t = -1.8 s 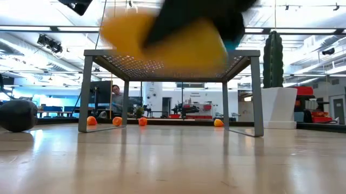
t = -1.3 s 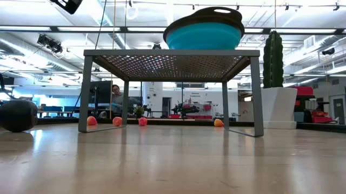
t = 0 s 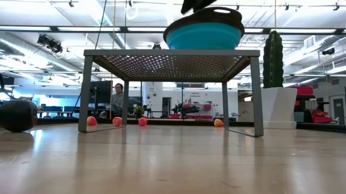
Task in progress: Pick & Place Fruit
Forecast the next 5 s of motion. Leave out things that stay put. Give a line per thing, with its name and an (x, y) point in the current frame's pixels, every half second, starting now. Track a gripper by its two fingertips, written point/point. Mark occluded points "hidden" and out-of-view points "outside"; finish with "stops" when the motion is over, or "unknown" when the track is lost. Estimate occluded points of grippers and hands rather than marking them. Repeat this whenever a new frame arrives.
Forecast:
dark avocado: (17, 115) (17, 115) (17, 115) (17, 115) (14, 115) (11, 116) (11, 116) (13, 117) (18, 112) (27, 62) hidden
robot's left gripper: outside (82, 29)/(78, 23) (62, 66)/(57, 61) (47, 85)/(41, 86) (44, 89)/(38, 91) (32, 111)/(25, 115) (20, 112)/(12, 119) (15, 124)/(6, 131) (21, 122)/(12, 126) (38, 80)/(20, 75) (78, 2)/outside
robot's right gripper: (184, 11)/(195, 10) outside outside outside outside outside outside outside outside outside outside

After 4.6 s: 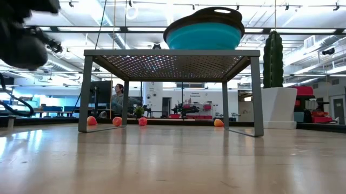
dark avocado: (28, 52) hidden hidden hidden hidden hidden hidden hidden hidden (190, 5) (194, 5)
robot's left gripper: (34, 70)/(12, 61) outside outside outside outside outside outside outside outside outside outside
robot's right gripper: outside outside outside outside outside outside outside outside (175, 6)/outside (185, 1)/(192, 6) (188, 13)/(197, 16)

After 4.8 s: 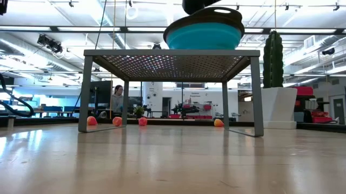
robot's left gripper: outside outside outside (6, 0)/outside outside outside outside outside outside outside (37, 1)/outside
robot's right gripper: (188, 5)/(196, 9) (182, 6)/(193, 11) outside outside outside outside outside outside outside outside outside

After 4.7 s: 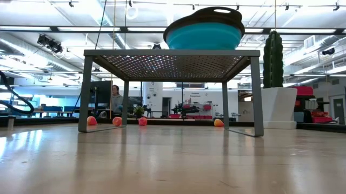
robot's right gripper: outside outside outside outside outside outside outside outside outside outside/(206, 4) outside/(207, 5)

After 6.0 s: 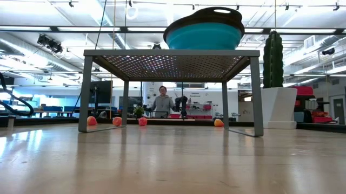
robot's left gripper: outside outside (95, 25)/(99, 21) (86, 72)/(92, 72) (86, 95)/(95, 95) (86, 109)/(96, 109) (86, 117)/(96, 118) (85, 120)/(95, 122) (87, 122)/(97, 123) stops

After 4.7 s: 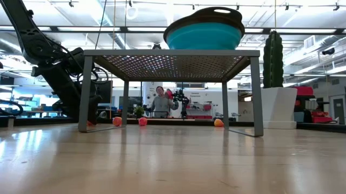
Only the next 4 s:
small red fruit: (91, 121) (92, 121) (94, 121) (95, 112) (101, 67) (112, 18) (134, 0) hidden hidden
robot's left gripper: (87, 123)/(97, 123) (89, 123)/(95, 123) (93, 123)/(98, 123) (92, 120)/(97, 121) (103, 68)/(107, 65) (113, 9)/outside outside outside outside

